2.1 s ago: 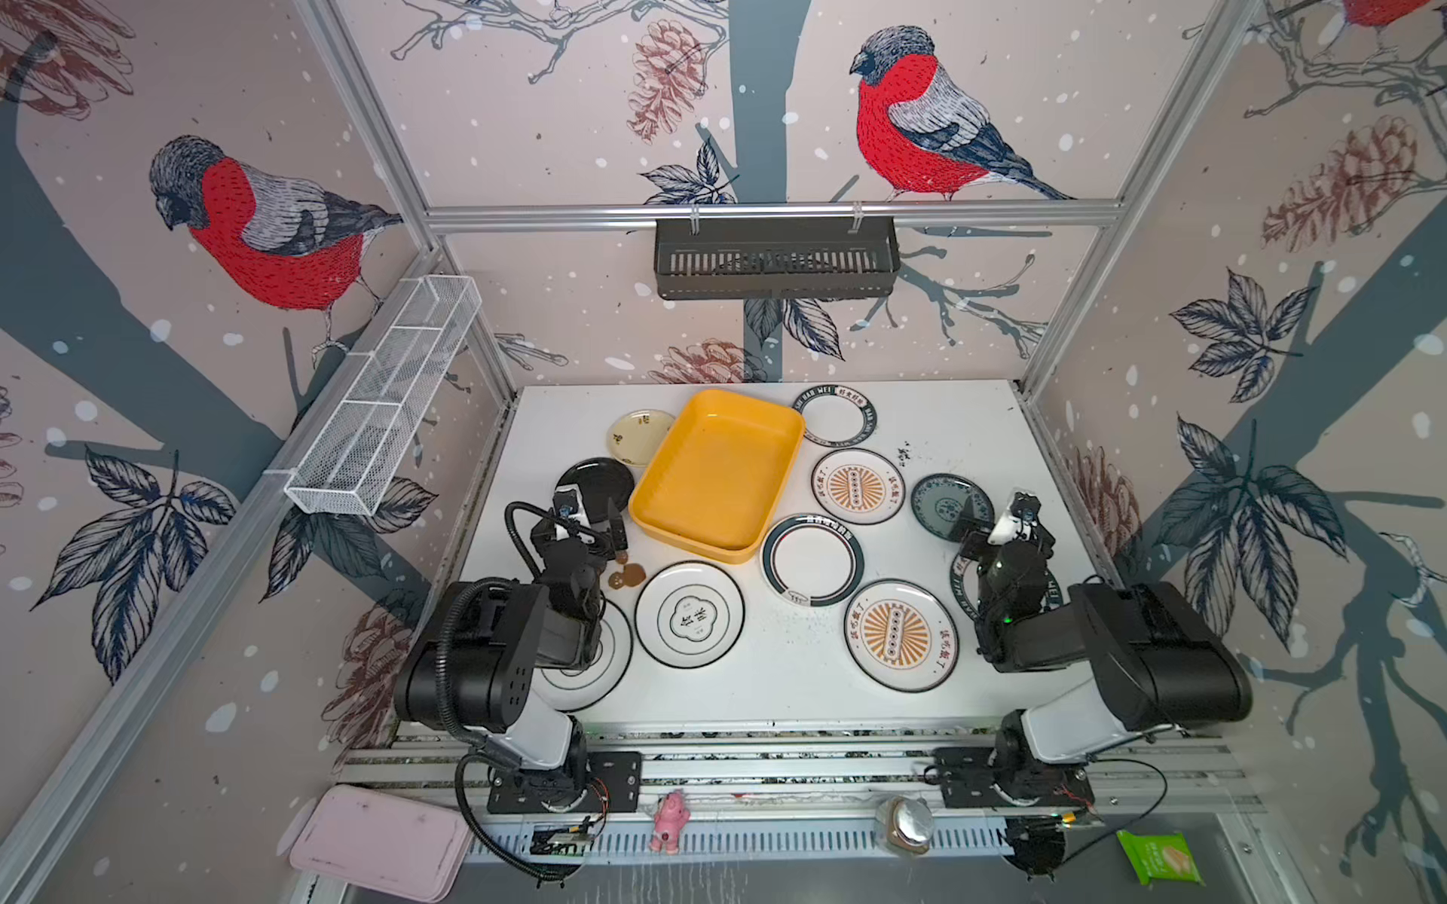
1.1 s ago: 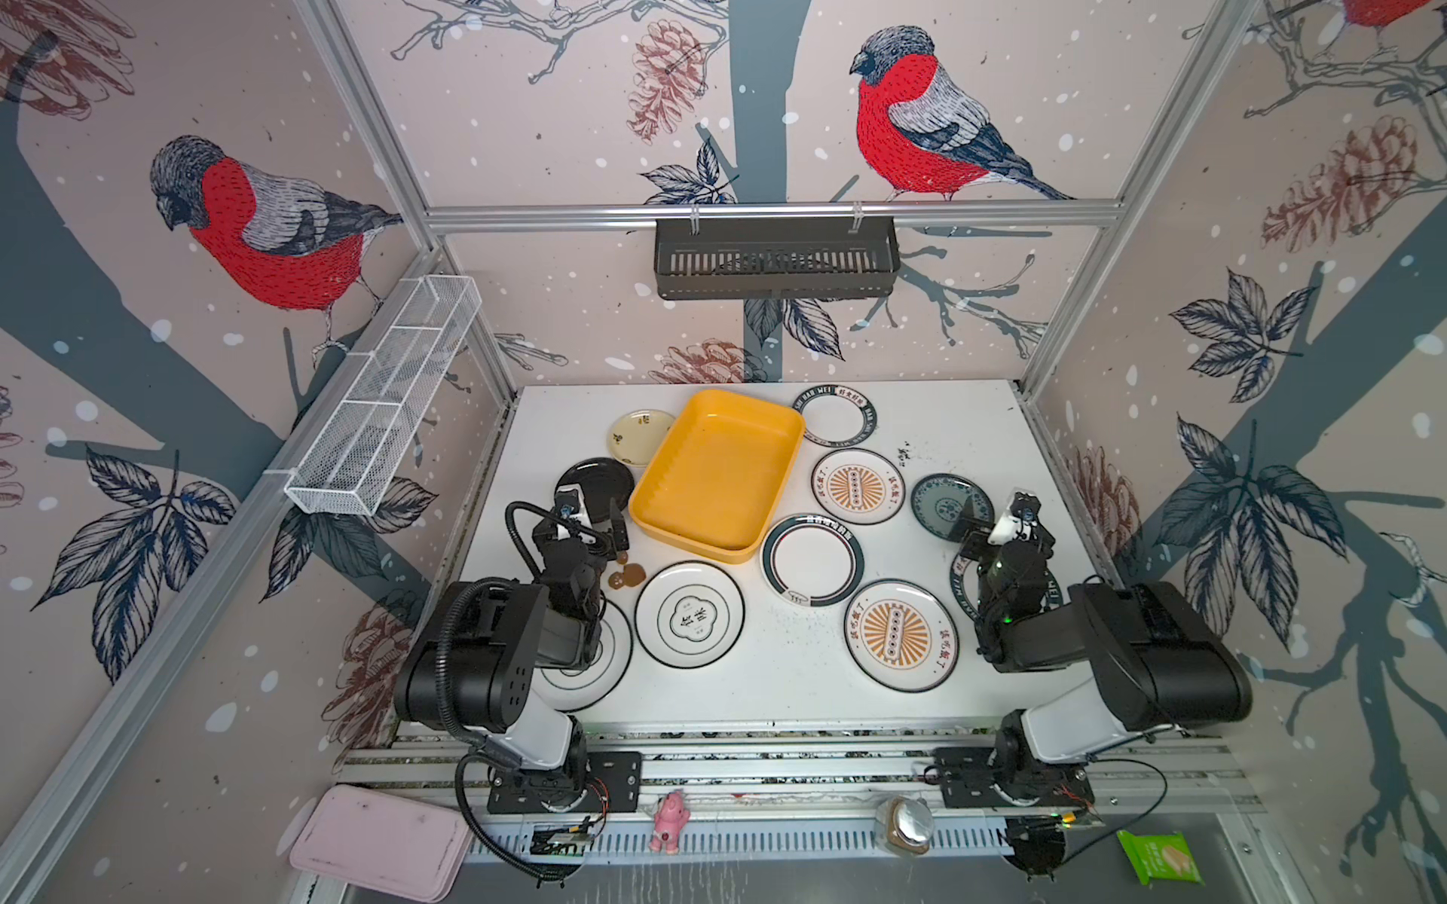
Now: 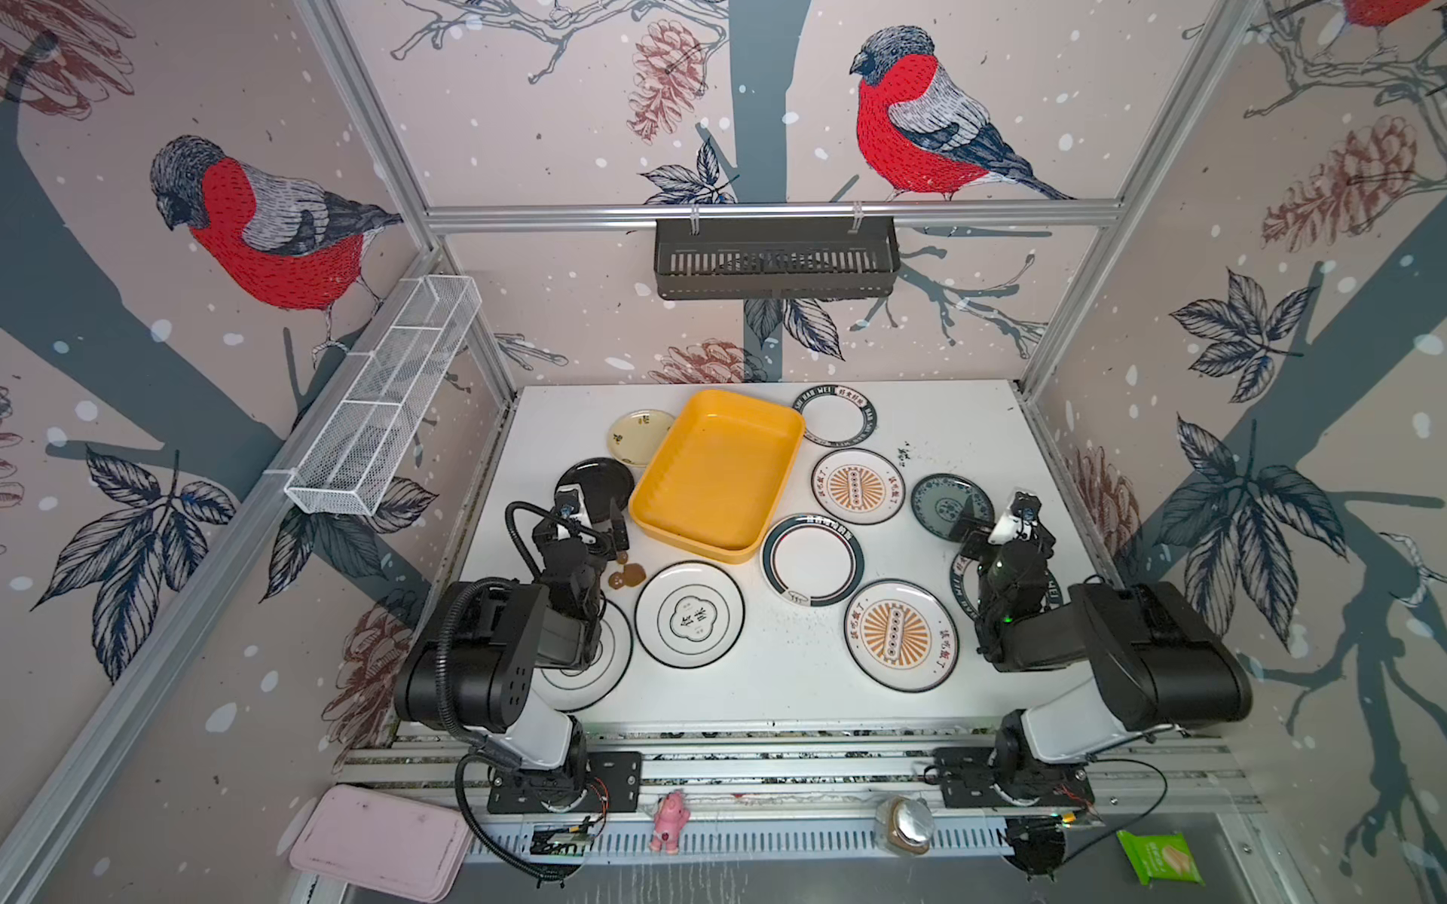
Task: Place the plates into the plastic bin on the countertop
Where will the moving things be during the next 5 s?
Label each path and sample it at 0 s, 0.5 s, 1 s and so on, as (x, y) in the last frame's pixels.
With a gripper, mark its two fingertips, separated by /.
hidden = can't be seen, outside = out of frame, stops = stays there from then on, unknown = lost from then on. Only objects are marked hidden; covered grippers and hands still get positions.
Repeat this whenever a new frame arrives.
white plate with green and red rim: (812, 558) (812, 558) (812, 558) (812, 558) (812, 558) (812, 558) (812, 558) (812, 558) (811, 559) (816, 547) (832, 515)
robot's left gripper: (556, 510)/(610, 502) (525, 460)/(586, 444) (701, 512)/(738, 511) (729, 531)/(757, 548) (754, 549)/(784, 554) (748, 540)/(787, 557) (758, 527)/(800, 542) (760, 516)/(804, 526) (755, 514)/(799, 522) (742, 514)/(788, 518) (737, 498)/(781, 499)
robot's right gripper: (975, 496)/(1031, 514) (978, 432)/(1034, 452) (813, 546)/(843, 556) (827, 526)/(855, 546) (890, 503)/(922, 536) (873, 529)/(911, 553) (855, 521)/(883, 531) (847, 532)/(868, 536) (841, 535)/(854, 537) (842, 528)/(843, 528) (870, 500)/(872, 500)

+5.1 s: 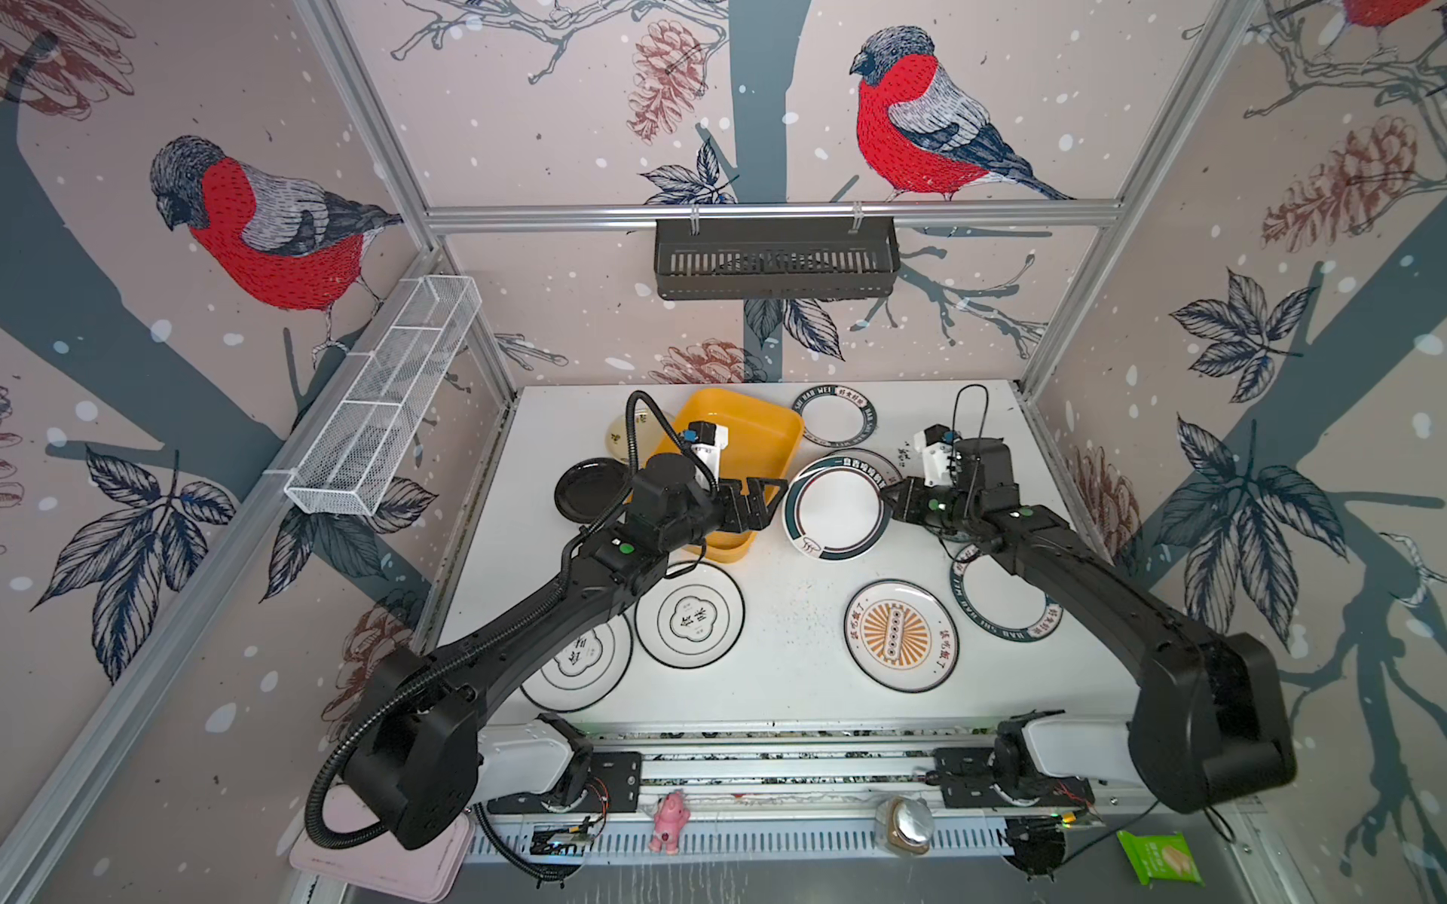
white plate with green and red rim: (837, 506) (841, 481) (826, 454) (784, 424) (734, 427) (719, 448) stops
robot's left gripper: (743, 484)/(786, 485) (767, 475)/(802, 479) (795, 471)/(799, 472) (757, 445)/(758, 443) (699, 439)/(700, 437) (693, 470)/(694, 469) (694, 477)/(697, 473) (689, 487)/(704, 465) (676, 481)/(699, 455) (691, 452)/(731, 436) (784, 506)/(825, 523)
robot's right gripper: (880, 488)/(882, 489) (896, 462)/(897, 462) (894, 458)/(895, 458) (880, 445)/(905, 454) (885, 453)/(915, 462) (891, 472)/(924, 483) (894, 474)/(928, 486) (898, 471)/(932, 484) (902, 471)/(936, 487) (912, 477)/(948, 500) (927, 538)/(967, 572)

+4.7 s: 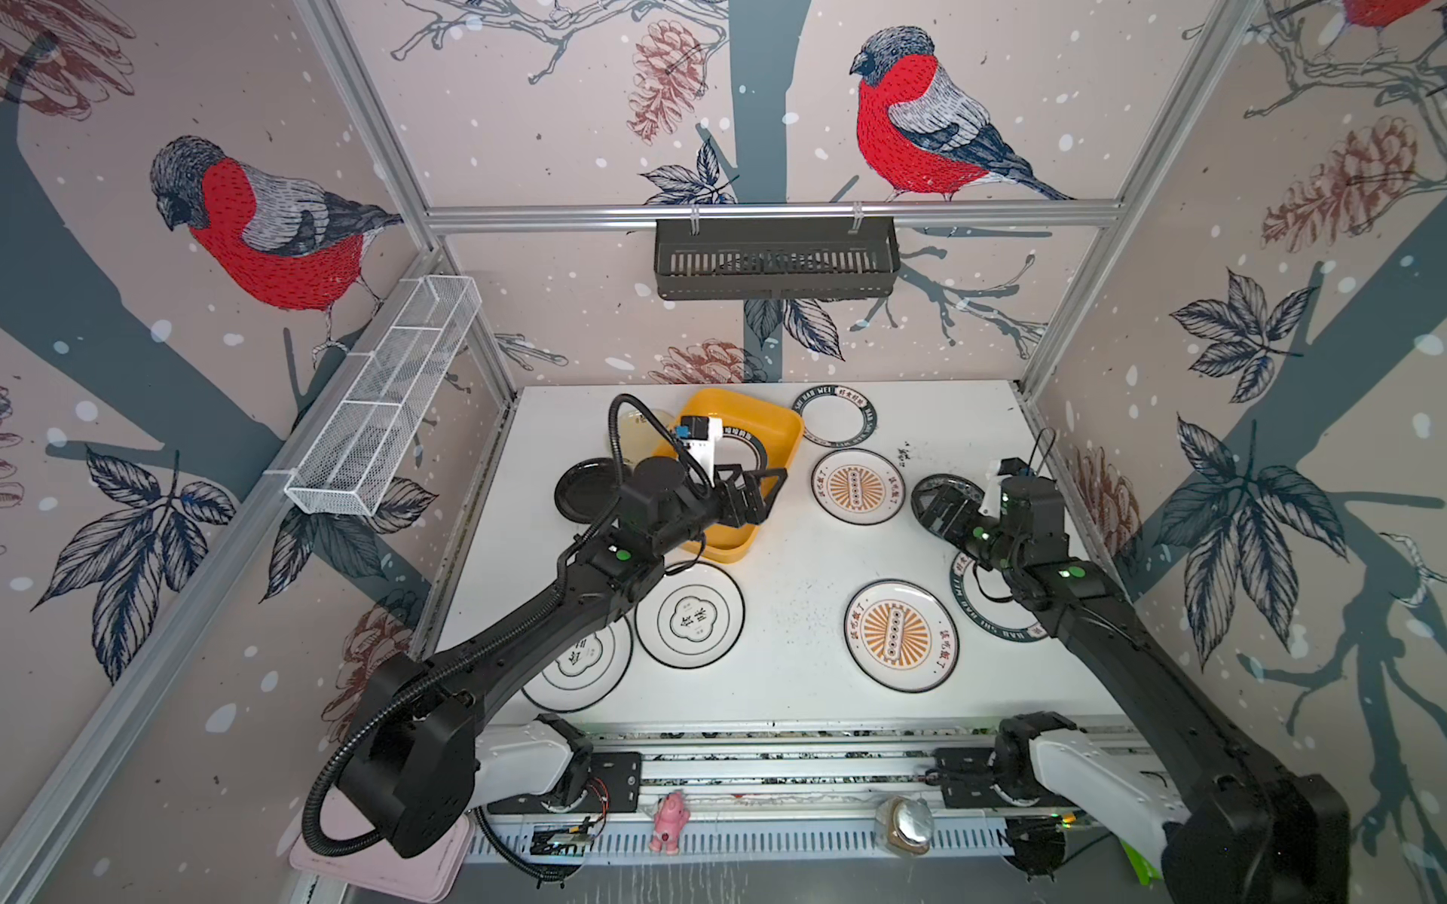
orange sunburst plate: (900, 633) (900, 633) (898, 633) (878, 618) (865, 610) (859, 593) (858, 532) (834, 476) (812, 465) (783, 465) (745, 450)
robot's left gripper: (741, 466)/(783, 471) (805, 525)/(846, 547) (804, 527)/(847, 550) (795, 540)/(838, 561) (760, 536)/(801, 544) (746, 526)/(783, 528) (740, 485)/(773, 485) (755, 480)/(779, 479) (769, 476)/(774, 475) (752, 476)/(753, 475) (710, 464)/(712, 461)
robot's right gripper: (917, 490)/(955, 518) (930, 569)/(970, 606) (906, 616)/(946, 657) (893, 605)/(925, 642) (893, 607)/(909, 627) (897, 610)/(897, 611) (911, 547)/(912, 548) (876, 473)/(876, 473) (860, 475)/(861, 476) (845, 465)/(868, 479) (883, 468)/(918, 480)

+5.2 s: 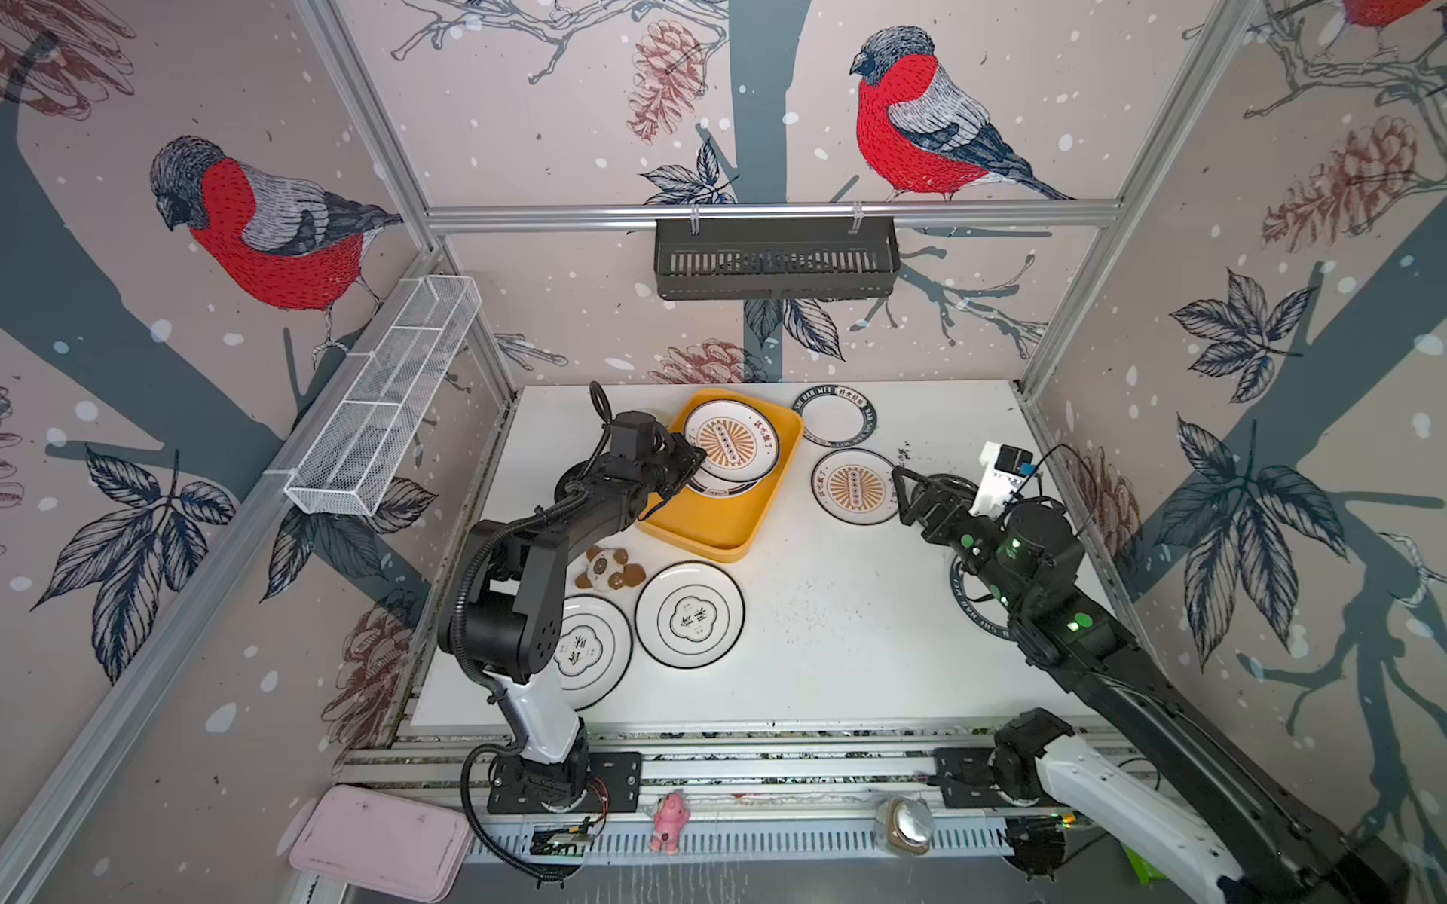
white plate with lettered green rim: (1006, 590) (1006, 590) (1006, 590) (1006, 590) (1006, 590) (1006, 590) (1006, 590) (1006, 590) (1003, 590) (971, 591) (919, 593)
robot's left gripper: (703, 455)/(705, 452) (703, 450)/(705, 447) (699, 466)/(707, 455) (689, 481)/(712, 452) (679, 480)/(713, 454) (679, 458)/(724, 438) (728, 457)/(772, 455) (777, 470)/(819, 487) (787, 462)/(829, 477) (792, 470)/(833, 482) (815, 525)/(853, 540)
robot's right gripper: (896, 469)/(934, 480) (908, 471)/(949, 482) (919, 470)/(962, 484) (925, 470)/(967, 489) (930, 477)/(972, 500) (938, 482)/(979, 512) (992, 493)/(1029, 537) (1052, 532)/(1083, 583) (1038, 544)/(1071, 590) (991, 534)/(1026, 571) (916, 542)/(952, 572)

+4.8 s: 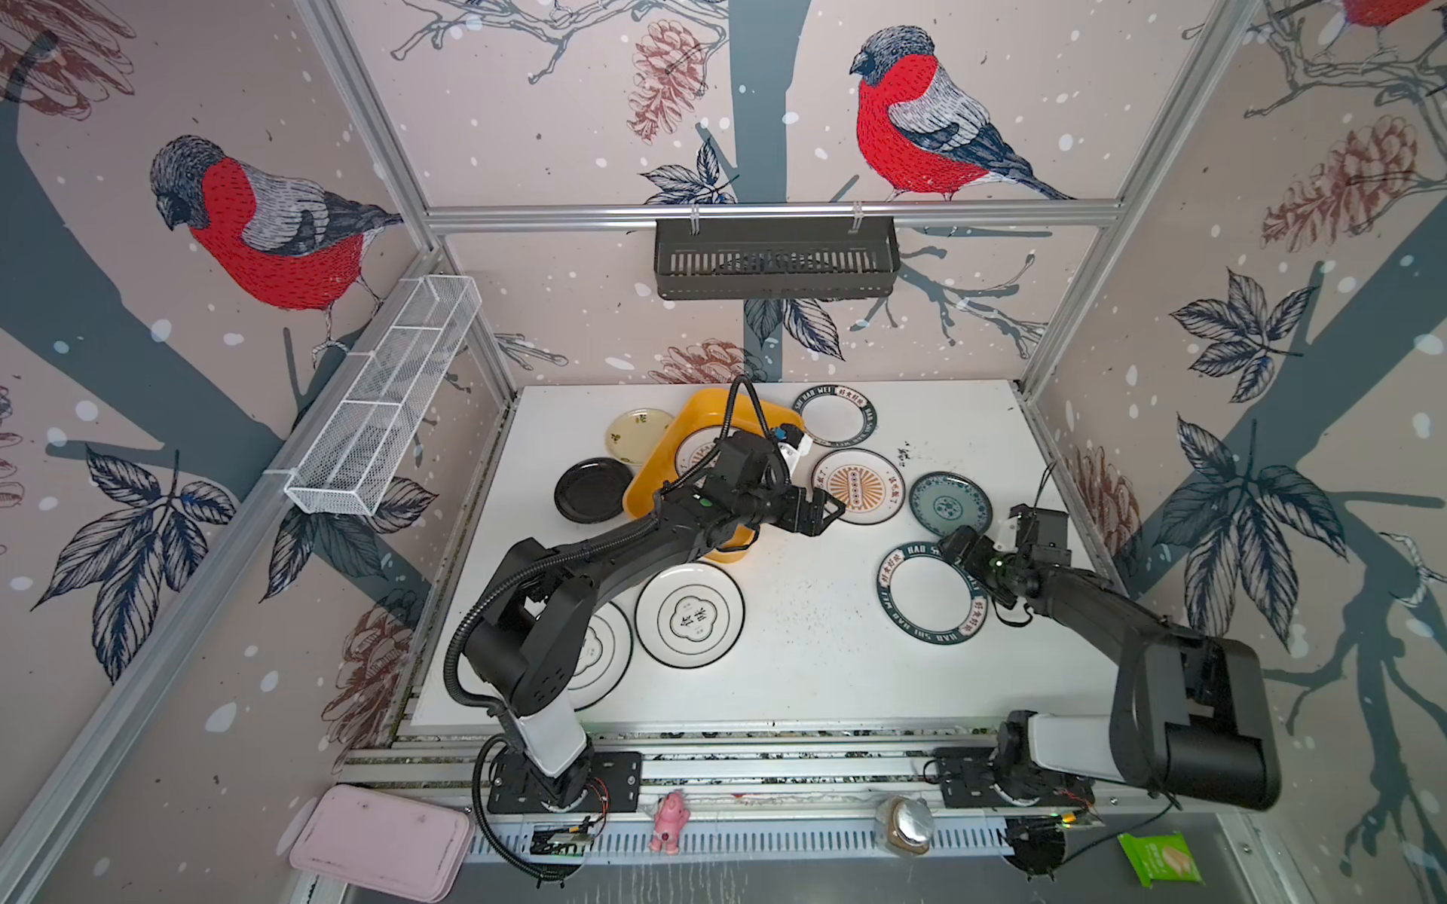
white plate with lettered green rim: (932, 592) (901, 593) (877, 593) (876, 584) (875, 575) (844, 520) (784, 460) (742, 440) (721, 438) (721, 445) (723, 453)
robot's left gripper: (805, 496)/(844, 508) (815, 556)/(852, 568) (815, 576)/(848, 582) (828, 586)/(847, 589) (844, 581)/(846, 581) (808, 516)/(810, 516) (758, 471)/(760, 470) (698, 455)/(699, 453) (700, 451)/(701, 450) (700, 459)/(701, 457) (701, 469)/(706, 462)
robot's right gripper: (943, 539)/(979, 570) (896, 542)/(931, 570) (893, 549)/(929, 578) (888, 557)/(923, 586) (887, 558)/(921, 588) (916, 496)/(947, 515) (888, 507)/(912, 504) (871, 516)/(892, 502) (855, 491)/(882, 481) stops

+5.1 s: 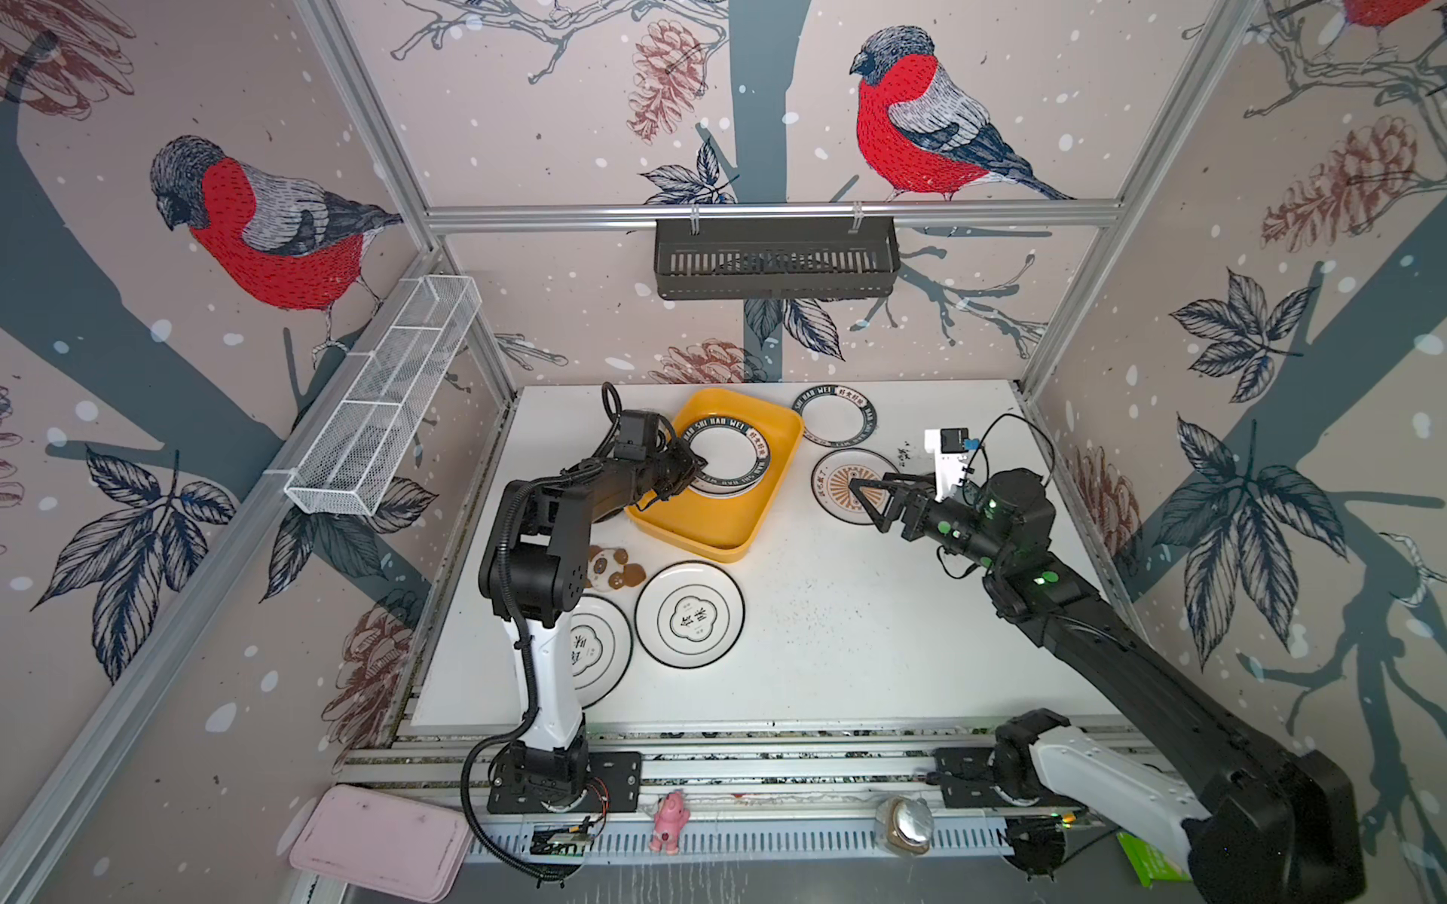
robot's left gripper: (699, 470)/(706, 462) (690, 475)/(712, 453) (688, 467)/(719, 445) (682, 473)/(718, 453) (684, 449)/(726, 442) (745, 456)/(782, 472) (748, 460)/(787, 476) (752, 466)/(790, 482) stops
robot's right gripper: (853, 482)/(882, 476) (854, 480)/(885, 476) (856, 479)/(887, 475) (865, 480)/(899, 484) (882, 483)/(913, 508) (892, 498)/(919, 533) (879, 506)/(899, 540) (876, 498)/(887, 522) (880, 507)/(882, 512) (882, 511)/(882, 512) (893, 521)/(893, 523)

